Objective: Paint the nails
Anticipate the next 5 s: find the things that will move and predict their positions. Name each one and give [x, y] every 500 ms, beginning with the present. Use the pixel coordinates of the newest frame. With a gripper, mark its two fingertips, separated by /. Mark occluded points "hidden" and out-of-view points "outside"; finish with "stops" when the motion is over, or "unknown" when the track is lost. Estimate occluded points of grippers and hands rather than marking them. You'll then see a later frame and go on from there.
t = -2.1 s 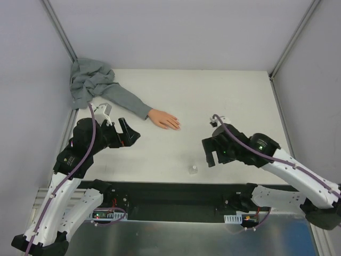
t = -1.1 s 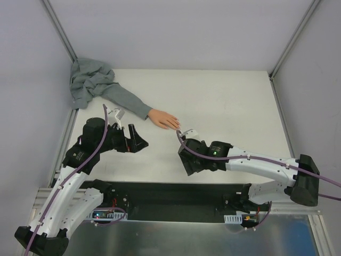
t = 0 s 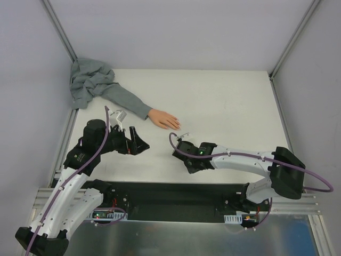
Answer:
clear nail polish bottle: hidden [185, 155] [171, 143] [164, 146] [161, 145] [160, 144] [160, 143] [159, 140] [157, 134] [156, 133] [160, 145]
robot's left gripper: [136, 143]/[149, 145] [146, 130]/[155, 135] [162, 136]/[164, 147] [164, 141]/[165, 149] [165, 142]/[165, 148] [164, 141]/[165, 147] [164, 138]/[165, 147] [164, 142]/[164, 144] [160, 133]/[162, 135] [160, 131]/[161, 133] [164, 148]/[164, 151]
robot's right gripper: [192, 168]/[194, 167] [186, 149]/[188, 148] [173, 138]/[175, 138] [166, 143]/[168, 142] [164, 142]/[166, 141] [162, 141]/[164, 141] [163, 141]/[165, 141] [161, 139]/[165, 138] [157, 130]/[166, 129] [156, 125]/[160, 125] [158, 141]/[158, 140]

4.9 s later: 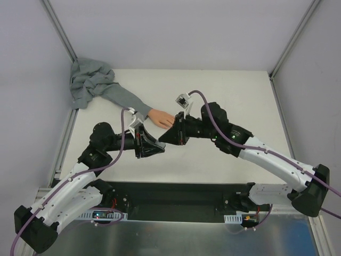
clear nail polish bottle: [160, 145] [156, 145] [148, 136] [151, 141] [155, 147] [150, 144] [148, 143] [154, 151] [152, 150] [148, 144] [152, 152]
robot's left gripper: [164, 146]/[164, 148] [160, 144]/[161, 146] [154, 134]/[155, 136] [154, 136]/[155, 138] [160, 152]/[160, 155] [154, 142]/[155, 145] [152, 138]/[153, 141] [159, 154]/[159, 157] [157, 150]/[157, 153] [153, 142]/[154, 145] [156, 149]/[156, 152]
robot's right gripper: [159, 139]/[159, 139] [152, 140]/[159, 134] [147, 127]/[157, 125] [150, 129]/[151, 129] [155, 146]/[155, 145] [148, 133]/[161, 127] [147, 132]/[150, 130] [153, 147]/[153, 146] [150, 145]/[160, 136] [147, 137]/[154, 133] [150, 144]/[150, 143]

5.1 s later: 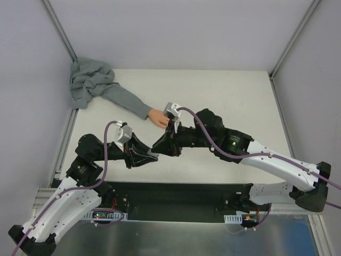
clear nail polish bottle: [153, 154] [150, 153] [149, 145] [150, 156] [149, 152] [142, 137] [142, 137] [149, 153] [149, 154] [144, 143] [147, 144]
robot's left gripper: [158, 154]/[158, 157] [157, 152]/[157, 155] [153, 142]/[154, 144] [155, 155]/[155, 158] [155, 152]/[155, 155] [149, 134]/[151, 136] [147, 134]/[149, 137] [155, 155]/[156, 158] [154, 154]/[154, 157] [152, 140]/[153, 143] [151, 141]/[152, 143]
robot's right gripper: [152, 148]/[152, 147] [150, 152]/[157, 141] [147, 135]/[154, 133] [147, 149]/[147, 147] [144, 151]/[148, 141] [140, 127]/[150, 125] [143, 128]/[147, 127] [148, 149]/[148, 148] [145, 150]/[147, 145] [142, 135]/[156, 130] [147, 134]/[147, 134]

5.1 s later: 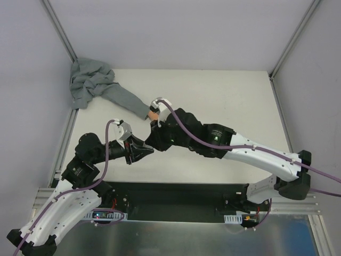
clear nail polish bottle: [148, 146] [149, 158] hidden [146, 145] [150, 156] [146, 144] [142, 137] [144, 145] [147, 152] [144, 142] [144, 143]
robot's left gripper: [153, 146]/[154, 148] [155, 158]/[155, 161] [153, 146]/[154, 149] [151, 142]/[153, 144] [155, 159]/[155, 162] [152, 143]/[153, 146] [147, 136]/[148, 138] [151, 150]/[152, 153] [152, 151]/[153, 154] [148, 141]/[149, 144] [147, 141]/[149, 144]
robot's right gripper: [147, 140]/[148, 139] [146, 154]/[148, 150] [145, 143]/[156, 137] [146, 135]/[147, 135] [148, 155]/[149, 153] [145, 140]/[158, 133] [141, 131]/[149, 129] [148, 146]/[148, 145] [147, 149]/[150, 140] [145, 133]/[156, 128] [143, 134]/[148, 133]

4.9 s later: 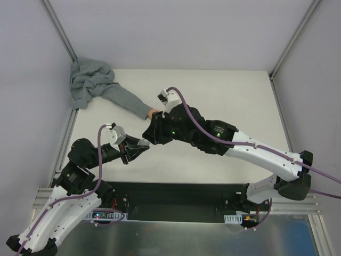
clear nail polish bottle: [143, 142] [147, 147] [150, 152] [150, 150] [150, 149] [150, 149] [150, 149] [150, 149] [150, 149] [150, 147] [145, 134]
white brush cap: hidden hidden hidden hidden hidden hidden [155, 143] [156, 141] [157, 140] [160, 136] [176, 123]
robot's left gripper: [147, 141]/[149, 144] [155, 152]/[155, 155] [158, 159]/[157, 162] [155, 148]/[156, 151] [155, 149]/[155, 152] [154, 149]/[155, 152] [154, 149]/[155, 152] [154, 149]/[155, 152] [155, 149]/[155, 152] [155, 148]/[156, 151] [146, 131]/[148, 134]
robot's right gripper: [143, 134]/[148, 132] [152, 146]/[152, 145] [152, 155]/[153, 147] [149, 143]/[158, 135] [151, 144]/[157, 141] [152, 143]/[154, 142] [154, 140]/[156, 139] [155, 139]/[157, 138] [157, 137]/[158, 136] [157, 135]/[159, 134] [178, 119]/[179, 119]

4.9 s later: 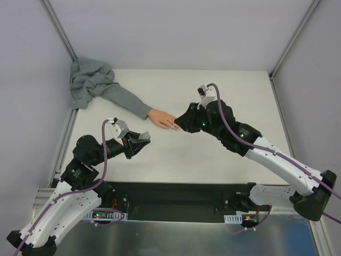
clear nail polish bottle: [144, 137] [147, 123] [145, 119] stops
robot's left gripper: [148, 136]/[149, 138] [150, 122]/[152, 124] [147, 118]/[149, 120] stops

